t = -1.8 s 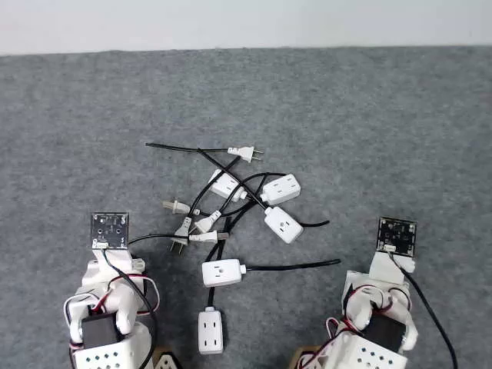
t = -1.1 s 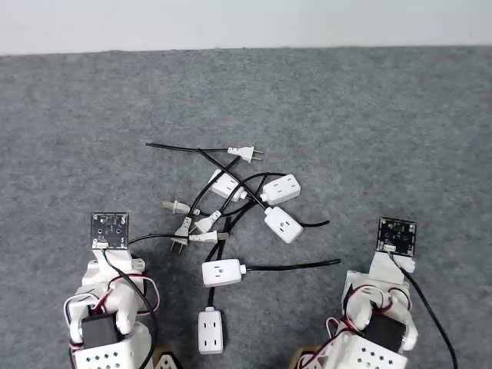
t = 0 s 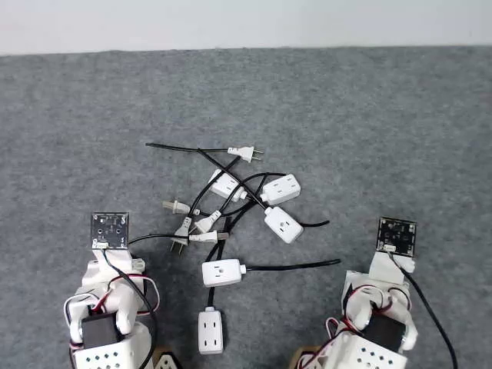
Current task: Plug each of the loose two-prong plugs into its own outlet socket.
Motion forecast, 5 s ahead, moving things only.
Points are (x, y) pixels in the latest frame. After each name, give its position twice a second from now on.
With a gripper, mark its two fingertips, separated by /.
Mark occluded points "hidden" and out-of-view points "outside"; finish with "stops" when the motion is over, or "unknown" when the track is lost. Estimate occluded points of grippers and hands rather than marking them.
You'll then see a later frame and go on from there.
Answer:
white outlet socket with black cord: (243, 271) (243, 271) (243, 271) (243, 271) (243, 271) (243, 271) (244, 269) (244, 266) (261, 251) (265, 248) (265, 248)
white outlet socket with black cord: (212, 311) (212, 311) (212, 311) (212, 311) (212, 311) (212, 311) (212, 311) (208, 304) stops
left gripper: (117, 271)/(125, 271) (120, 271)/(128, 271) (127, 244)/(140, 244) (133, 217)/(151, 217) (161, 240)/(186, 243) (195, 276)/(226, 283) (199, 285)/(217, 289) (200, 284)/(211, 286) (194, 252)/(223, 253) (195, 265)/(237, 269) (199, 282)/(233, 287)
right gripper: (369, 275)/(378, 278) (362, 274)/(371, 274) (360, 271)/(372, 271) (358, 268)/(372, 267) (358, 264)/(375, 266) (360, 261)/(380, 265) stops

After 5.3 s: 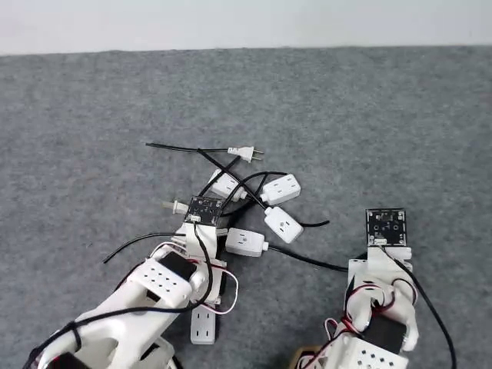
white outlet socket with black cord: (207, 302) (209, 290) (210, 277) (211, 270) stops
white two-prong plug with black cord: (197, 206) (197, 206) (197, 206) (197, 206) (197, 206) (197, 206) (197, 206) (196, 206) (193, 205) (187, 205) (185, 207)
white two-prong plug with black cord: (175, 238) (175, 238) (175, 238) (175, 238) (175, 238) (175, 238) (175, 238) (173, 238) (171, 237) (183, 235) (213, 229)
left gripper: (202, 284)/(213, 286) (200, 266)/(216, 267) (197, 249)/(219, 248) (175, 241)/(197, 239) (122, 247)/(136, 246) (95, 247)/(104, 245) (83, 241)/(92, 238) (82, 241)/(91, 238) (81, 242)/(90, 239) (83, 241)/(92, 238) (89, 239)/(99, 236)
right gripper: (360, 260)/(381, 265) (360, 260)/(381, 266) (361, 261)/(381, 266) (343, 251)/(363, 257) (297, 225)/(319, 234) (244, 222)/(268, 226) (187, 234)/(211, 230) (174, 233)/(195, 229) (172, 233)/(188, 230) (173, 234)/(185, 231) (183, 238)/(194, 232)

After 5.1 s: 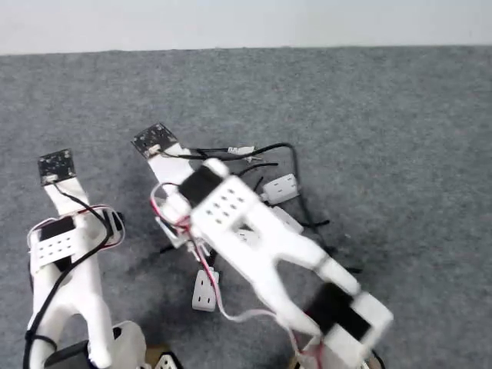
white outlet socket with black cord: (265, 248) (265, 248) (265, 248) (265, 248) (265, 248) (265, 248) (267, 245) (269, 241) (268, 240) (268, 240) (279, 245)
white outlet socket with black cord: (211, 270) (211, 270) (211, 270) (212, 271) (215, 274) (215, 267) (221, 241) (221, 233) (216, 233) (216, 233) (236, 243)
white outlet socket with black cord: (268, 211) (268, 211) (268, 211) (268, 211) (268, 211) (270, 209) (275, 204) (275, 202) (275, 202) (275, 202) (276, 207)
white outlet socket with black cord: (266, 199) (266, 199) (266, 199) (266, 199) (266, 199) (268, 199) (275, 197) (279, 196) (277, 196) (273, 196) (279, 192)
white two-prong plug with black cord: (184, 208) (242, 214) (249, 213) (250, 212) (254, 210) (257, 209) (269, 204) (273, 202) (272, 204) (271, 207) (277, 205)
white two-prong plug with black cord: (219, 228) (262, 251) (262, 251) (262, 251) (262, 251) (262, 250) (265, 246) (269, 240) stops
left gripper: (91, 238)/(100, 236) (118, 243)/(127, 242) (161, 259)/(171, 260) (175, 267)/(184, 269) (204, 282)/(213, 285) (204, 278)/(214, 282) (209, 252)/(226, 254) (203, 245)/(232, 247) (199, 254)/(228, 257) (202, 255)/(218, 258) (219, 259)/(233, 264)
right gripper: (184, 239)/(195, 232) (247, 248)/(257, 241) (256, 254)/(266, 248) (257, 253)/(267, 247) (260, 251)/(270, 245) (262, 249)/(272, 244) (271, 245)/(282, 240) (274, 244)/(285, 239) (274, 245)/(284, 240) (272, 245)/(282, 241) (276, 242)/(287, 238)

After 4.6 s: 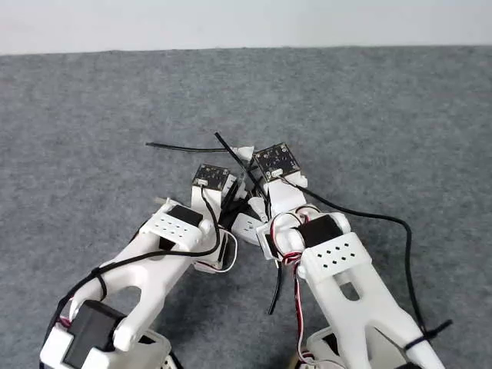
white outlet socket with black cord: (268, 240) (282, 247) stops
white outlet socket with black cord: (216, 233) (241, 245) stops
white two-prong plug with black cord: (271, 207) (278, 204) (278, 204) (260, 207) (233, 220) (231, 227) (236, 229) (238, 234) (240, 237) (241, 240) (235, 255)
left gripper: (202, 254)/(218, 257) (223, 261)/(237, 265) (192, 250)/(205, 253) (177, 251)/(189, 254) (177, 253)/(186, 259) (176, 264)/(184, 271) (157, 268)/(166, 272) (144, 267)/(154, 269) stops
right gripper: (271, 245)/(282, 241) (278, 241)/(288, 238) (278, 241)/(288, 238) (267, 248)/(277, 243) (251, 264)/(260, 256) (245, 267)/(254, 260) (243, 263)/(252, 257) (242, 261)/(252, 256) (242, 261)/(253, 256) (243, 261)/(253, 256) (238, 271)/(248, 263)

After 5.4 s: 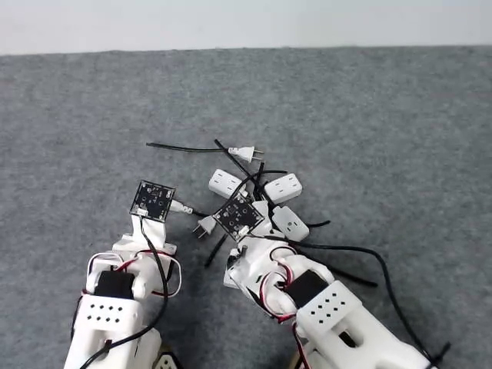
white outlet socket with black cord: (241, 248) (241, 248) (241, 248) (239, 247) (259, 236) (359, 217) hidden hidden hidden hidden hidden
white outlet socket with black cord: (277, 208) (277, 208) (277, 208) (277, 208) (280, 204) (296, 203) (305, 204) (306, 202) (307, 199) stops
white two-prong plug with black cord: (236, 258) (238, 258) hidden hidden (276, 231) (357, 233) hidden hidden hidden hidden hidden
left gripper: (144, 269)/(154, 271) (127, 263)/(137, 264) (124, 261)/(134, 262) (124, 261)/(134, 262) (124, 261)/(134, 262) (141, 250)/(158, 252) (204, 225)/(230, 228) (251, 215)/(278, 218) (271, 217)/(296, 220) (292, 218)/(314, 222) (301, 219)/(320, 223)
right gripper: (238, 272)/(248, 264) (235, 272)/(246, 266) (227, 278)/(245, 271) (220, 278)/(240, 272) (250, 261)/(268, 257) (343, 244)/(361, 246) outside outside outside outside outside

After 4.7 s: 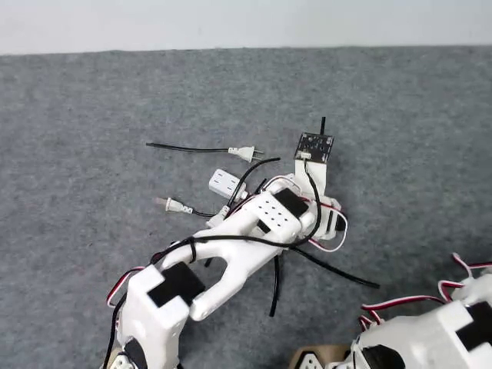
white outlet socket with black cord: (309, 194) (308, 198) (302, 199) (293, 196) (278, 186) (215, 210) (175, 225) stops
white outlet socket with black cord: (268, 198) (267, 198) (266, 197) (262, 195) (257, 193) stops
white two-prong plug with black cord: (269, 241) (268, 240) (260, 240) stops
left gripper: (300, 219)/(321, 223) (298, 218)/(317, 222) (283, 215)/(305, 219) (273, 213)/(295, 216) (267, 209)/(284, 213) (206, 233)/(224, 234) (164, 256)/(187, 256) (151, 252)/(179, 252) (140, 244)/(169, 243) (147, 251)/(176, 252) (154, 259)/(183, 262)

